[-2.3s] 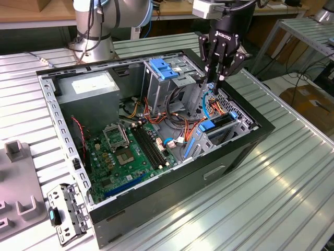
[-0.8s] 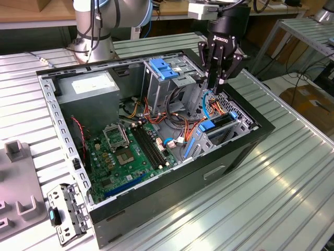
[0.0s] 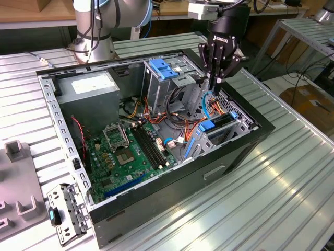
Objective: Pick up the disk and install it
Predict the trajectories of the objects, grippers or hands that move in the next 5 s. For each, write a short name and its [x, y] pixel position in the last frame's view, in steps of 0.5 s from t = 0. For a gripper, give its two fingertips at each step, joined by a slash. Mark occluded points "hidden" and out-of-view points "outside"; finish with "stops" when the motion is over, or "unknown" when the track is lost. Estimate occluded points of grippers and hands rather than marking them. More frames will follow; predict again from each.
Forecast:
gripper: [213, 89]/[216, 91] [215, 90]/[215, 90] [215, 90]/[215, 90] [214, 90]/[218, 92] [214, 92]/[218, 94] [215, 94]/[217, 95] [215, 94]/[217, 95] [215, 94]/[217, 95] [212, 95]/[214, 96] [212, 96]/[214, 97] [214, 99]/[216, 100]

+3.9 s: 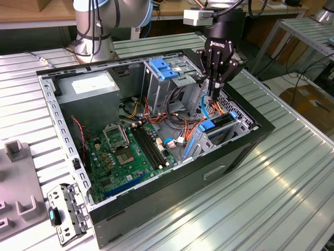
gripper: [213, 95]/[214, 96] [212, 96]/[214, 97] [213, 98]/[215, 99] [215, 102]/[217, 103] [215, 103]/[217, 104] [215, 103]/[217, 104] [215, 103]/[217, 104] [218, 106]/[219, 108] stops

